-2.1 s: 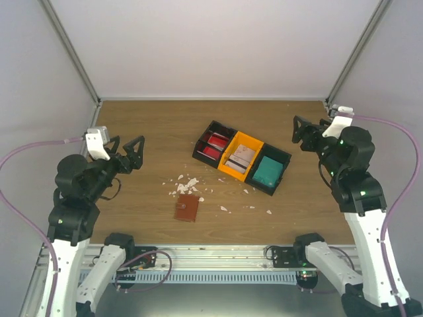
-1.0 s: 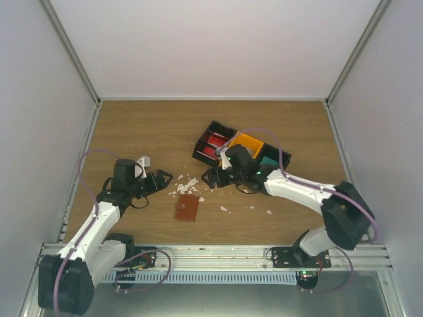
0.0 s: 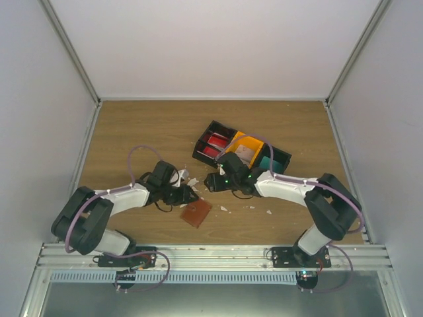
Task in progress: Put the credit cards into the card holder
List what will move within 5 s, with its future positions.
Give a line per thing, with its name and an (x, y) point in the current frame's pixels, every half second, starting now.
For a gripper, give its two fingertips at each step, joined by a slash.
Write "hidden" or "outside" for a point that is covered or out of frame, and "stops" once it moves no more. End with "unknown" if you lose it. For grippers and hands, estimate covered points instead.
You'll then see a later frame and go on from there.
brown leather card holder: (196, 213) (201, 216) (202, 217) (205, 217) (207, 219) (208, 221) (209, 223) (208, 224) (208, 224) (206, 222) (207, 216)
robot's left gripper: (192, 200)/(198, 198) (196, 196)/(203, 196) (182, 216)/(190, 214) (189, 220)/(190, 219) (187, 218)/(193, 215) (193, 222)/(194, 221) (199, 203)/(199, 203) (191, 201)/(201, 199) (186, 230)/(195, 225) (192, 224)/(198, 221) (194, 210)/(201, 207)
robot's right gripper: (205, 182)/(218, 180) (202, 188)/(210, 186) (200, 194)/(205, 192) (204, 199)/(209, 197) (211, 203)/(216, 201) (214, 208)/(219, 206) (219, 214)/(222, 213) (217, 217)/(227, 213) (221, 225)/(228, 222) (216, 227)/(221, 225) (214, 211)/(225, 207)

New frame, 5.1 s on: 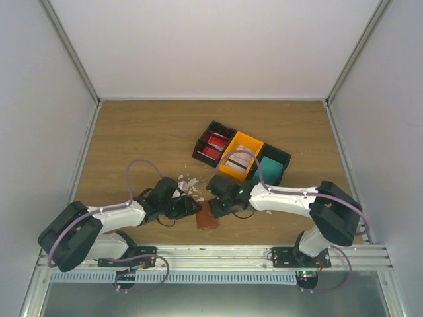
brown leather card holder: (207, 215) (206, 216) (206, 213) (208, 210) (209, 209) (209, 210) (214, 209) (215, 209) (214, 208) (212, 203) (211, 202)
robot's left gripper: (193, 211)/(201, 208) (194, 215)/(201, 213) (195, 212)/(200, 211) (197, 212)/(202, 210) (196, 210)/(201, 209) (196, 209)/(201, 208) (196, 206)/(201, 206) (197, 206)/(201, 205) (196, 205)/(201, 204) (182, 199)/(192, 197) (186, 199)/(194, 198)
robot's right gripper: (211, 211)/(223, 206) (207, 215)/(215, 213) (209, 213)/(216, 211) (210, 208)/(218, 207) (219, 202)/(228, 201) (206, 208)/(220, 202) (217, 205)/(230, 201) (228, 205)/(232, 204) (227, 204)/(228, 204) (217, 194)/(217, 194) (219, 194)/(220, 194)

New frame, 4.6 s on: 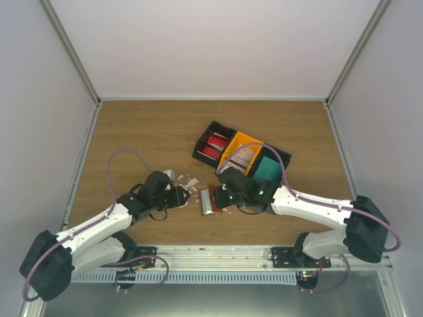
brown leather card holder: (211, 201) (211, 202) (211, 203) (212, 203) (215, 204) (213, 204) (208, 204) (202, 205) (203, 207) (206, 206) (208, 204)
robot's left gripper: (179, 196)/(189, 194) (191, 202)/(199, 201) (201, 203)/(205, 202) (199, 205)/(204, 204) (201, 205)/(206, 203) (206, 204)/(211, 203) (209, 203)/(214, 202) stops
robot's right gripper: (214, 194)/(215, 194) (225, 194)/(225, 193) (231, 195)/(231, 195) (231, 196)/(231, 196) (232, 200)/(233, 200) (230, 204)/(230, 204) (225, 204)/(226, 204) (221, 198)/(234, 195) (217, 198)/(225, 195) (215, 195)/(223, 191) (214, 206)/(217, 204)

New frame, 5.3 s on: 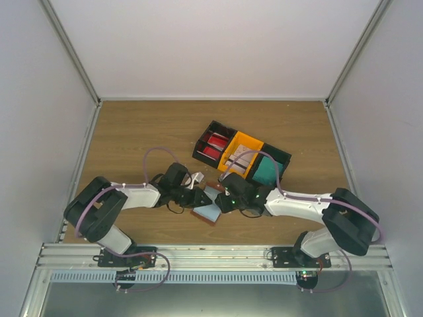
brown leather card holder: (210, 203) (211, 202) (212, 201) (213, 197) (211, 192) (208, 193) (208, 192) (208, 192) (208, 192) (207, 195) (204, 197)
robot's left gripper: (208, 203)/(211, 202) (202, 198)/(206, 198) (197, 202)/(201, 202) (201, 199)/(205, 198) (202, 188)/(205, 188) (208, 186)/(212, 185) (208, 193)/(212, 193) (209, 193)/(213, 193) (209, 193)/(213, 193) (208, 195)/(211, 195) (201, 198)/(205, 198)
robot's right gripper: (216, 201)/(222, 199) (212, 202)/(222, 198) (208, 199)/(218, 196) (206, 186)/(216, 184) (211, 192)/(220, 189) (209, 203)/(217, 201) (207, 192)/(215, 190) (210, 192)/(213, 191) (208, 194)/(211, 192) (214, 183)/(221, 181) (218, 186)/(224, 184)

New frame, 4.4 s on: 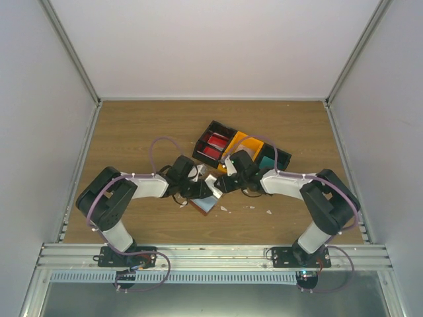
brown leather card holder: (208, 194) (205, 197) (202, 200) (200, 201) stops
robot's left gripper: (209, 194)/(212, 194) (202, 198)/(206, 197) (194, 207)/(198, 205) (191, 202)/(195, 201) (197, 196)/(201, 195) (205, 197)/(209, 197) (202, 194)/(206, 194) stops
robot's right gripper: (215, 184)/(222, 182) (218, 185)/(224, 183) (219, 195)/(224, 194) (218, 206)/(221, 204) (217, 207)/(220, 207) (222, 168)/(231, 167) (208, 146)/(217, 142) (203, 155)/(210, 149) (200, 158)/(204, 154) stops

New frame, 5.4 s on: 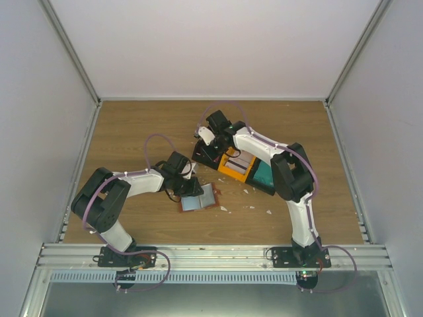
red credit card: (210, 155) (208, 155) (207, 154) (210, 151) (211, 170) (204, 188) (207, 187) (205, 189) stops
robot's left gripper: (199, 192)/(203, 192) (199, 192)/(202, 192) (199, 192)/(202, 192) (198, 190)/(202, 189) (197, 193)/(201, 192) (193, 195)/(196, 195) (194, 196)/(200, 194) (199, 198)/(203, 197) (199, 197)/(202, 196) (187, 194)/(193, 192) (183, 199)/(187, 198)
robot's right gripper: (201, 158)/(204, 156) (203, 157)/(203, 157) (204, 154)/(204, 154) (213, 139)/(213, 139) (211, 166)/(212, 166) (206, 181)/(206, 181) (208, 181)/(208, 181) (204, 184)/(205, 184) (206, 189)/(206, 189) (204, 188)/(205, 188) (203, 188)/(203, 188)

